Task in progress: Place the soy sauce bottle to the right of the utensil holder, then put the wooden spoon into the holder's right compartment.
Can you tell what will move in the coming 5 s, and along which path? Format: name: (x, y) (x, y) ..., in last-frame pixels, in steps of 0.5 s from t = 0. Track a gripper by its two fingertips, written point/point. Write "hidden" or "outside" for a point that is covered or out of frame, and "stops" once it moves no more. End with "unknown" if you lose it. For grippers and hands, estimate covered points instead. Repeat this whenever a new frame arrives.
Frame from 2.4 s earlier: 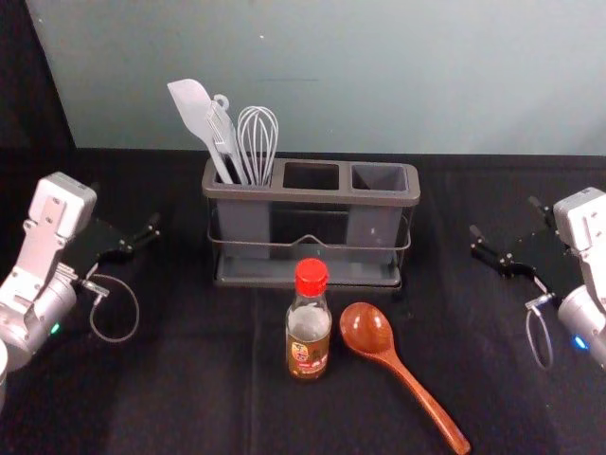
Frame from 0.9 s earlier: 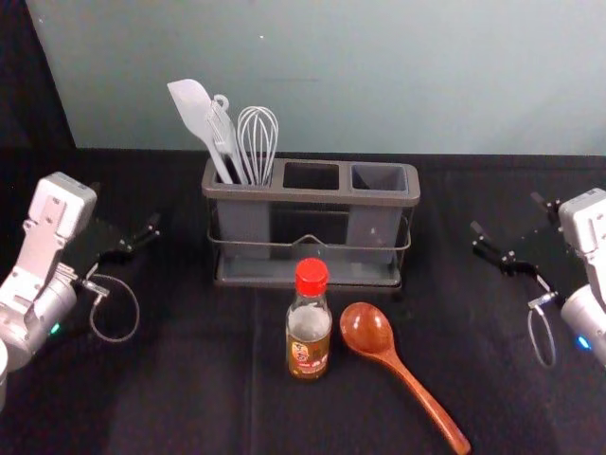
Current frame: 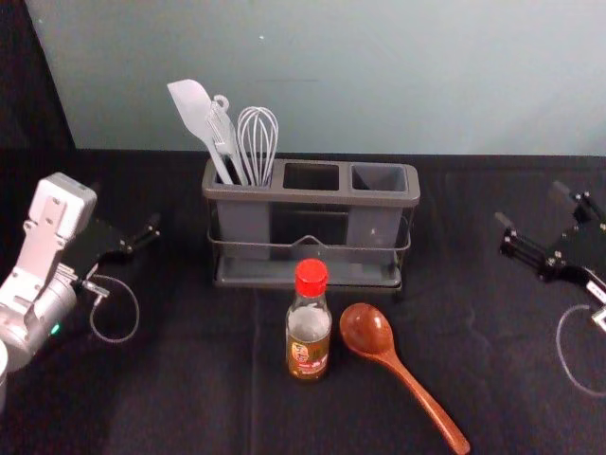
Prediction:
soy sauce bottle with red cap: (309, 320) (309, 320) (309, 320) (309, 320) (309, 320) (309, 320) (310, 318) (314, 308) (359, 289) (439, 271) (479, 246)
robot's right gripper: (496, 219)/(552, 189) (446, 297)/(482, 242) (368, 329)/(394, 271) (318, 326)/(343, 267) (294, 308)/(321, 252) (289, 305)/(317, 249) (293, 293)/(311, 258) (298, 286)/(309, 264) (337, 253)/(349, 230) (449, 243)/(463, 223) (477, 215)/(492, 198)

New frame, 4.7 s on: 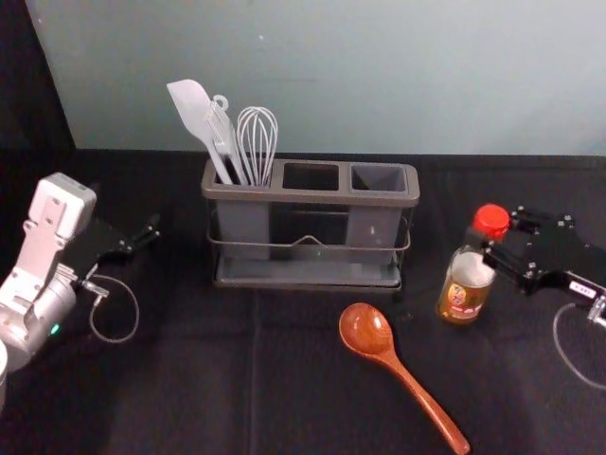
soy sauce bottle with red cap: (473, 266) (469, 242) (450, 233) (443, 228) stops
robot's right gripper: (469, 235)/(484, 217) (470, 207)/(485, 192) (445, 199)/(460, 185) (438, 192)/(453, 179) (435, 191)/(450, 177) (438, 190)/(453, 177) (437, 192)/(453, 178) (428, 200)/(463, 171) (427, 201)/(466, 168) (451, 184)/(496, 145) (442, 193)/(492, 144)

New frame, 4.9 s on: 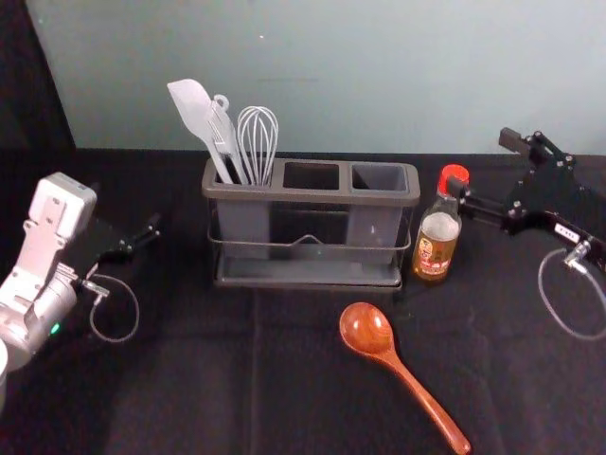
wooden spoon: (401, 373) (401, 373) (401, 373) (401, 373) (401, 373) (401, 373) (401, 373) (401, 373) (401, 373) (401, 372) (393, 351)
robot's right gripper: (450, 186)/(501, 140) (399, 236)/(442, 180) (352, 330)/(392, 282) (349, 340)/(393, 304) (340, 337)/(383, 301) (338, 335)/(381, 300) (335, 339)/(378, 305) (335, 341)/(378, 307) (335, 342)/(378, 308) (338, 339)/(374, 311) (332, 320)/(369, 292)

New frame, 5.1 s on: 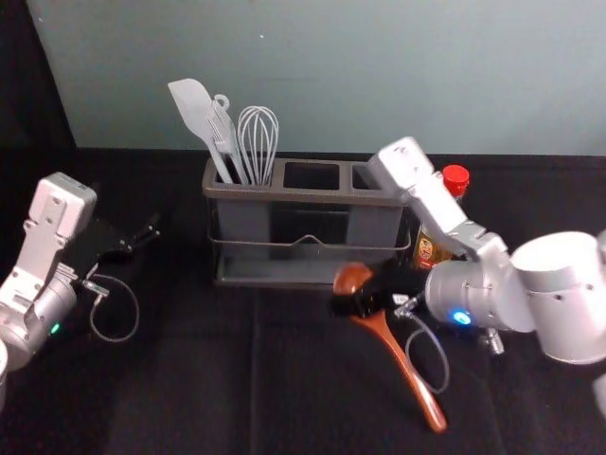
wooden spoon: (388, 341) (375, 269) (391, 202) (393, 129) (378, 76) (365, 82) (366, 124) (371, 162) (370, 177) (365, 179) (364, 180)
robot's right gripper: (328, 305)/(365, 277) (330, 231)/(366, 195) (361, 173)/(392, 126) (364, 79)/(399, 34) (341, 28)/outside (328, 37)/outside (328, 74)/(362, 38) (338, 122)/(370, 88) (344, 145)/(375, 112) (343, 146)/(377, 110) (342, 148)/(380, 108)

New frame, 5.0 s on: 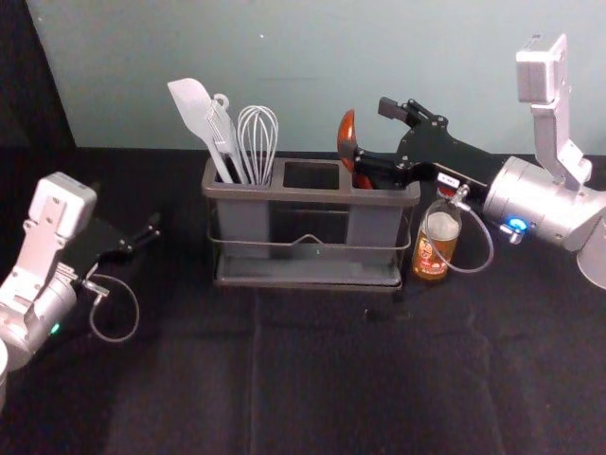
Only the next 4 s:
robot's right gripper: (342, 148)/(380, 108) (346, 133)/(388, 90) (400, 99)/(457, 67) (458, 158)/(522, 134) (487, 211)/(552, 196) (461, 246)/(519, 231) (453, 253)/(511, 237) stops

